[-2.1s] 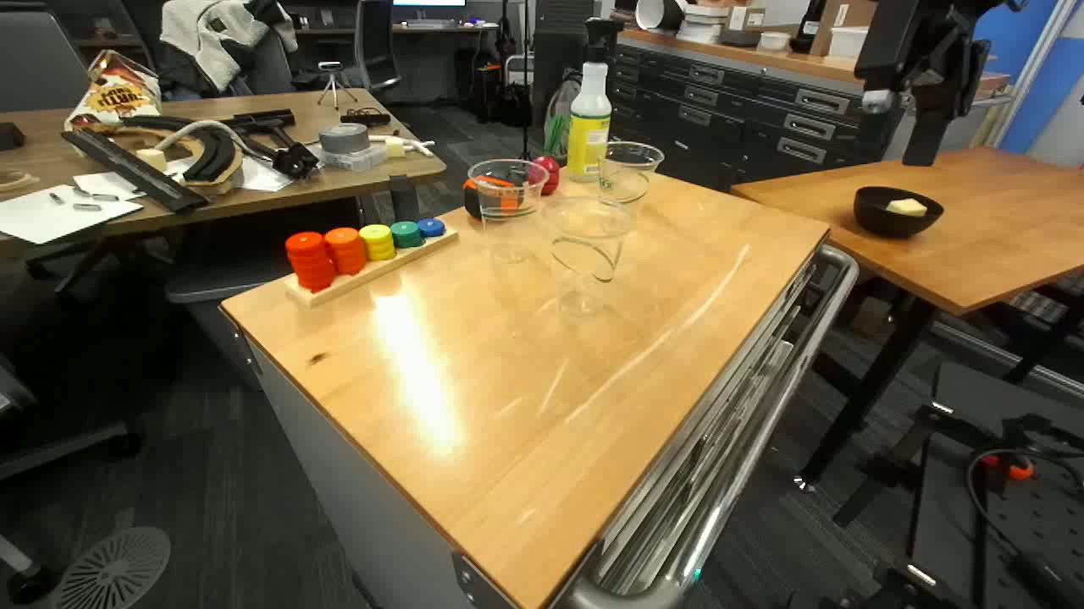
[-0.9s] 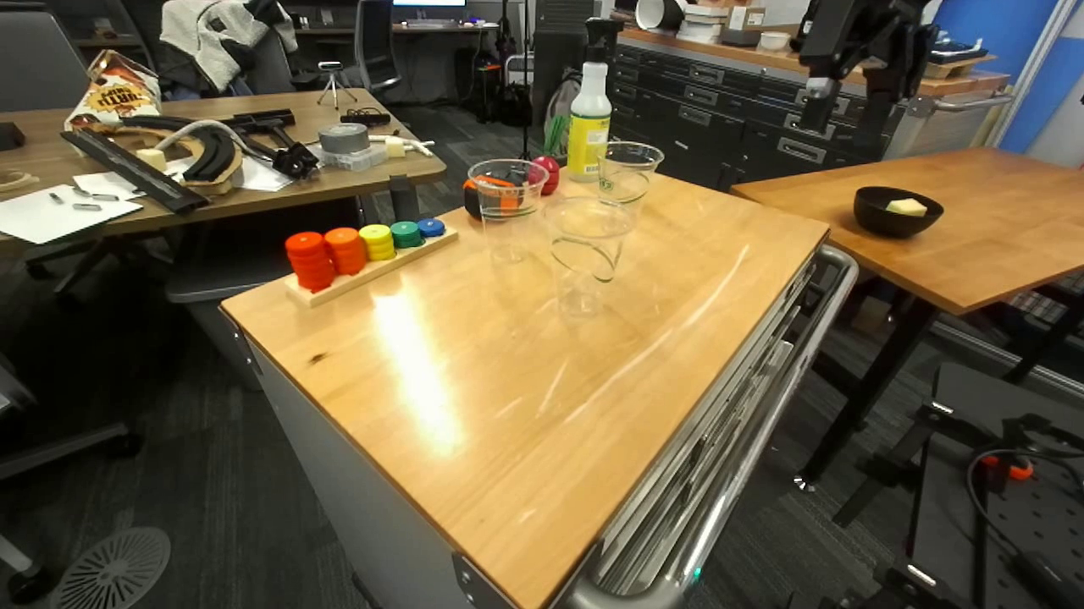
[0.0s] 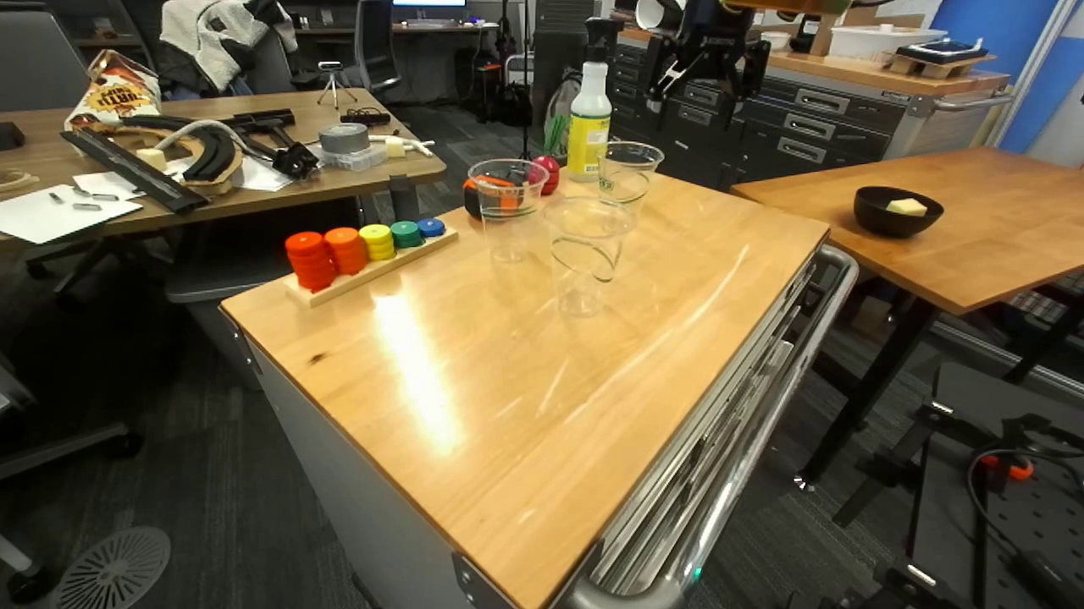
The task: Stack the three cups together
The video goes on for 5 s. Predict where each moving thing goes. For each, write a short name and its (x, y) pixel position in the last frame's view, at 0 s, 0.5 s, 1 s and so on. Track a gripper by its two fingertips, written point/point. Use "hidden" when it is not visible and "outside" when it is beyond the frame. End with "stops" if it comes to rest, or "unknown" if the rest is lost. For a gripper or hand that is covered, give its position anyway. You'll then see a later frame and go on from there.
clear plastic cup with green stripe: (623, 186) (623, 186) (624, 183) (623, 180) (594, 135) (537, 76) (507, 131) (513, 177) (526, 205) stops
gripper: (717, 133)/(658, 135) (693, 161)/(641, 166) (665, 170)/(647, 171) (653, 168)/(649, 168) (642, 129)/(638, 129) (571, 56)/(566, 55) (539, 124)/(534, 124) (547, 158)/(543, 158) (564, 164)/(529, 163) (582, 143)/(518, 142) (600, 158)/(539, 164)

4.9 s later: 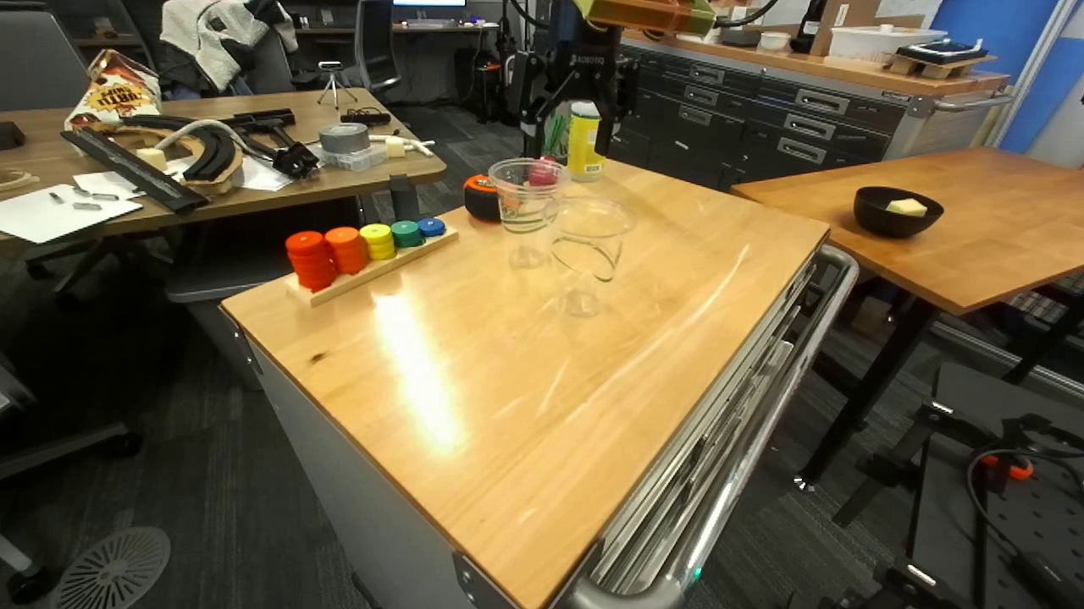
clear plastic cup with green stripe: (528, 208) (532, 207) (544, 205) (541, 190) (542, 119) (552, 54) (582, 36) (606, 94) (607, 155) (601, 180) (604, 211)
clear plastic cup: (528, 215) (532, 214) (543, 211) (541, 197) (542, 126) (552, 60) (582, 43) (606, 101) (607, 162) (601, 186) (604, 217)
gripper: (598, 155)/(537, 160) (607, 184)/(554, 191) (587, 212)/(568, 213) (571, 206)/(568, 206) (578, 162)/(575, 162) (584, 37)/(580, 36) (627, 15)/(623, 14) (648, 91)/(644, 91) (639, 155)/(636, 155) (631, 172)/(627, 172) (642, 205)/(636, 206)

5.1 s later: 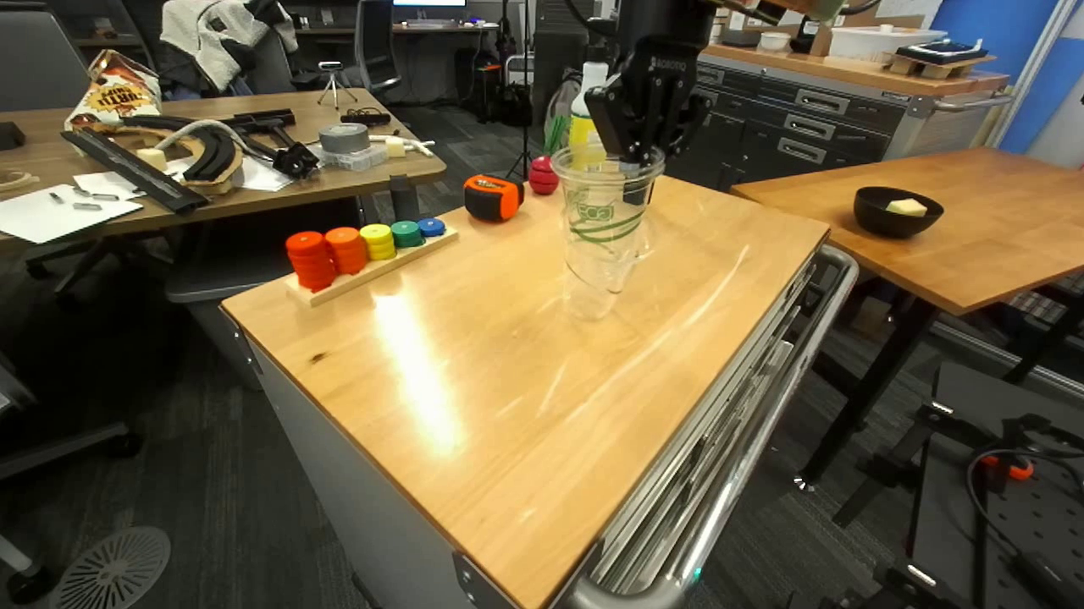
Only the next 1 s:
clear plastic cup with green stripe: (605, 215) (594, 225) (591, 254)
clear plastic cup: (605, 222) (594, 232) (591, 259)
gripper: (639, 205)/(635, 206) (627, 209)/(616, 211) (636, 180)/(589, 183)

